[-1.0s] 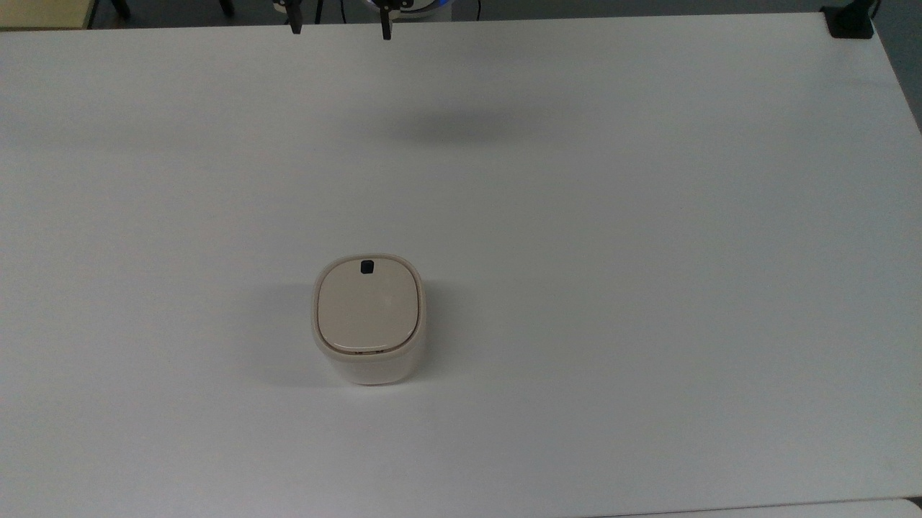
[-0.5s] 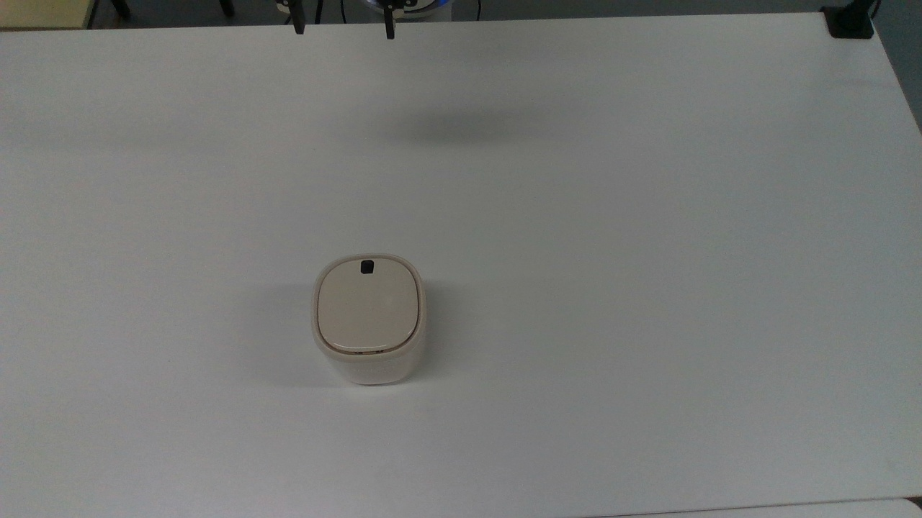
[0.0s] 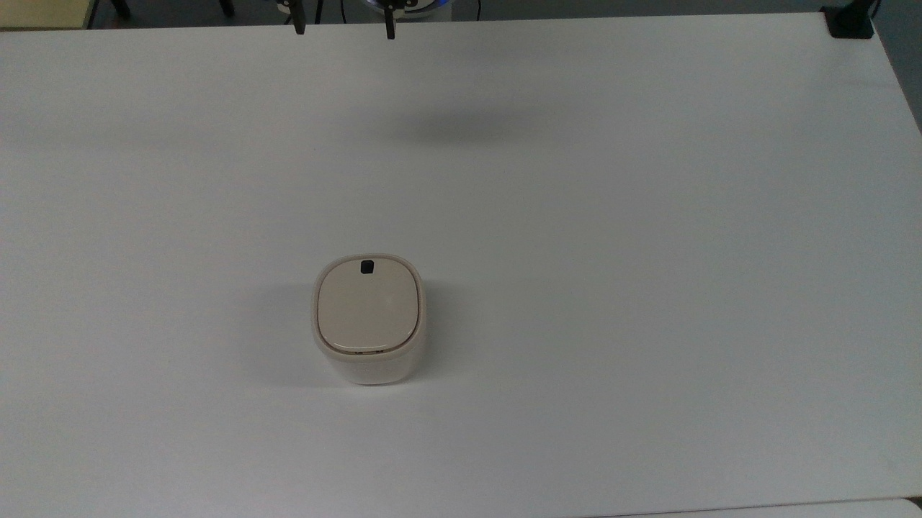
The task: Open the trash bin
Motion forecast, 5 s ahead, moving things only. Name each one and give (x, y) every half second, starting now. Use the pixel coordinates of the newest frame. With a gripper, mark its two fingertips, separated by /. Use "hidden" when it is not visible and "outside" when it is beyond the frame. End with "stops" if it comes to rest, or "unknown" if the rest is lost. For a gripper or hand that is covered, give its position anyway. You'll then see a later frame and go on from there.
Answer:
beige trash bin lid: (367, 305) (367, 305) (367, 305) (367, 305) (367, 305) (367, 305) (367, 306) (367, 306) (365, 312) (363, 325) (363, 325)
gripper: (307, 34)/(388, 37) (308, 35)/(388, 37) (320, 74)/(380, 73) (352, 126)/(359, 126) (353, 195)/(354, 195) (356, 254)/(357, 254) (362, 279)/(363, 279) (363, 280)/(364, 281) (353, 211)/(354, 211) (345, 90)/(384, 102) (328, 48)/(403, 62)

